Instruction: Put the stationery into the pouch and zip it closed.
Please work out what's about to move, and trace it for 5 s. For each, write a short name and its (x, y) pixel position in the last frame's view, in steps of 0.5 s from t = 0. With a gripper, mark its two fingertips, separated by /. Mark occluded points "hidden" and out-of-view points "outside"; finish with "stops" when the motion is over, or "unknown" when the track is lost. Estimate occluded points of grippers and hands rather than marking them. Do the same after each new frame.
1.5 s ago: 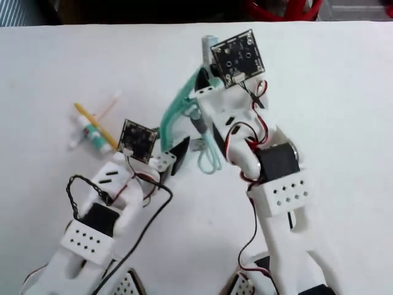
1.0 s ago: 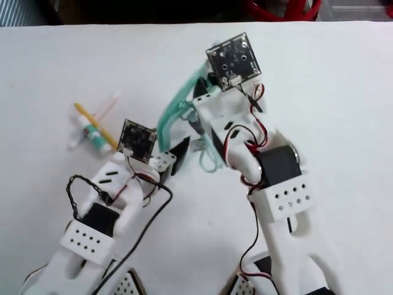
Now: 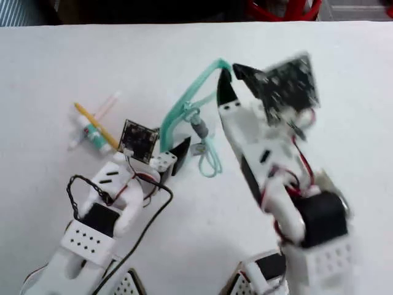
translucent pouch with teal zipper: (193, 112) (193, 112) (193, 112) (193, 112) (193, 112) (193, 112) (193, 112) (193, 112) (193, 112) (184, 109) (174, 106)
left gripper: (160, 128)/(190, 137) (160, 128)/(190, 137) (160, 128)/(190, 137) (160, 128)/(190, 138) (160, 129)/(190, 138) (160, 130)/(190, 139) (160, 130)/(190, 140) (160, 130)/(190, 140) (160, 130)/(190, 140) (160, 130)/(180, 136) (160, 130)/(170, 132)
right gripper: (224, 68)/(234, 64) (232, 100)/(251, 86) (240, 132)/(269, 108) (247, 164)/(286, 130) (243, 154)/(279, 130) (239, 144)/(272, 129) (235, 135)/(265, 129) stops

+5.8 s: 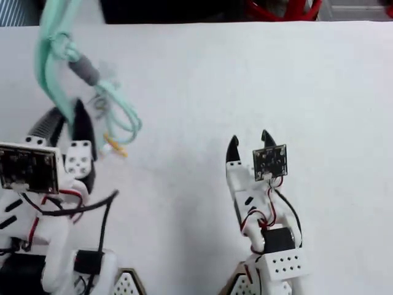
translucent pouch with teal zipper: (71, 80) (36, 70) (38, 75) (91, 99) (130, 109) (117, 97) (122, 92) (152, 95) (125, 84) (97, 75) (97, 85)
yellow pen: (101, 130) (101, 130) (101, 130) (104, 133) (120, 150) (131, 149) (142, 147) (159, 145) (168, 143) stops
pale pink and white pen: (95, 120) (95, 120) (95, 120) (95, 120) hidden hidden (118, 131) hidden (185, 127) stops
green and white glue stick: (95, 135) (95, 135) (95, 135) (95, 135) hidden hidden (136, 149) (178, 154) (208, 165) stops
left gripper: (62, 104)/(79, 99) (34, 81)/(48, 78) (41, 76)/(52, 76) (96, 99)/(106, 99) (131, 109)/(142, 112) (111, 95)/(122, 97) (112, 90)/(123, 91) (140, 90)/(152, 91) (112, 75)/(125, 74) (85, 70)/(98, 67) (85, 92)/(97, 89)

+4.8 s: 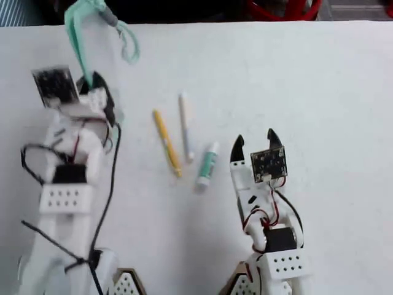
translucent pouch with teal zipper: (96, 76) (100, 98) (108, 110) (115, 123) (105, 121) (95, 119) (87, 117) (86, 117) (86, 117) (93, 116) (103, 114)
yellow pen: (168, 143) (168, 143) (168, 143) (168, 143) (168, 143) (168, 143) (168, 143) (168, 143) (171, 140) (160, 97) (140, 35)
left gripper: (84, 74)/(96, 71) (89, 116)/(99, 113) (95, 131)/(108, 129) (97, 146)/(121, 145) (87, 141)/(107, 137) (78, 136)/(94, 129) (70, 133)/(85, 123) (70, 133)/(84, 122) (69, 133)/(83, 122) (76, 133)/(90, 122) (87, 132)/(101, 123)
right gripper: (240, 135)/(271, 128) (240, 135)/(271, 128) (240, 135)/(271, 128) (235, 135)/(264, 127) (214, 135)/(240, 125) (193, 136)/(217, 123) (174, 136)/(195, 123) (161, 138)/(178, 128) (163, 134)/(173, 129) (152, 92)/(162, 90) (131, 32)/(144, 31)

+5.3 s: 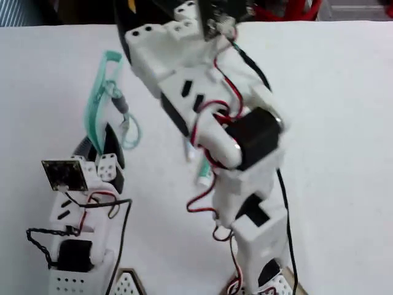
yellow pen: (130, 2) (120, 12) (109, 23) (108, 37) (95, 37) (105, 14) (96, 4) (87, 7) hidden hidden hidden
right gripper: (120, 0)/(135, 0) (113, 22)/(129, 18) (106, 43)/(122, 36) (106, 59)/(123, 48) (97, 58)/(112, 47) (99, 21)/(113, 17) (86, 0)/(99, 0) (84, 20)/(96, 14) (106, 38)/(126, 29) (128, 56)/(156, 45) (181, 100)/(204, 93)

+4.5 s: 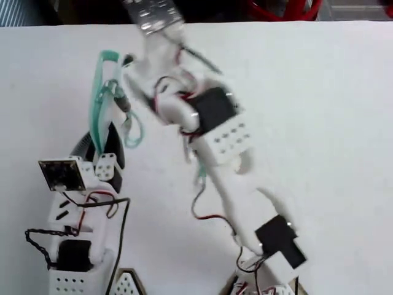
translucent pouch with teal zipper: (110, 112) (110, 112) (110, 112) (110, 112) (116, 112) (128, 113) (142, 112) (149, 114) (151, 120) (151, 124) (145, 120)
pale pink and white pen: (186, 127) (186, 127) (187, 127) (189, 112) (204, 75) (222, 40) (214, 50) (182, 29) (165, 34) (160, 64) hidden
left gripper: (93, 129)/(112, 121) (93, 129)/(112, 121) (93, 129)/(112, 121) (93, 129)/(112, 121) (99, 130)/(118, 121) (110, 132)/(132, 121) (124, 130)/(148, 121) (132, 131)/(154, 126) (134, 136)/(156, 133) (134, 137)/(157, 135) (127, 137)/(152, 132)
right gripper: (128, 56)/(156, 45) (181, 100)/(204, 93) (177, 119)/(193, 113) (183, 107)/(193, 103) (197, 64)/(208, 62) (212, 23)/(229, 21) (205, 42)/(221, 39) (172, 14)/(187, 10) (156, 25)/(170, 21) (152, 61)/(166, 56) (170, 63)/(199, 53)

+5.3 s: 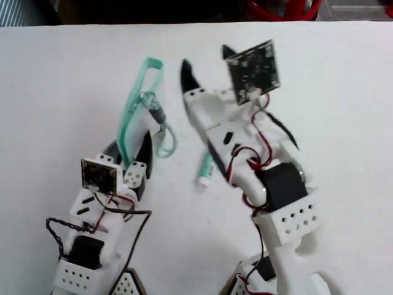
translucent pouch with teal zipper: (141, 117) (135, 117) (126, 117) (126, 117) (126, 117) (129, 118) stops
green and white glue stick: (208, 165) (208, 165) (208, 165) (208, 164) (208, 162) (177, 102) (142, 43) (124, 47) (128, 53) hidden hidden
left gripper: (122, 137)/(149, 130) (116, 137)/(143, 128) (106, 138)/(134, 126) (106, 138)/(134, 126) (106, 138)/(134, 126) (110, 137)/(137, 127) (114, 136)/(141, 128) stops
right gripper: (185, 59)/(224, 45) (228, 103)/(262, 95) (218, 143)/(246, 136) (204, 155)/(225, 150) (203, 159)/(218, 156) (166, 95)/(186, 89) (124, 31)/(151, 22) (105, 39)/(131, 26) (117, 45)/(139, 33) (138, 43)/(172, 31) (155, 86)/(189, 74)

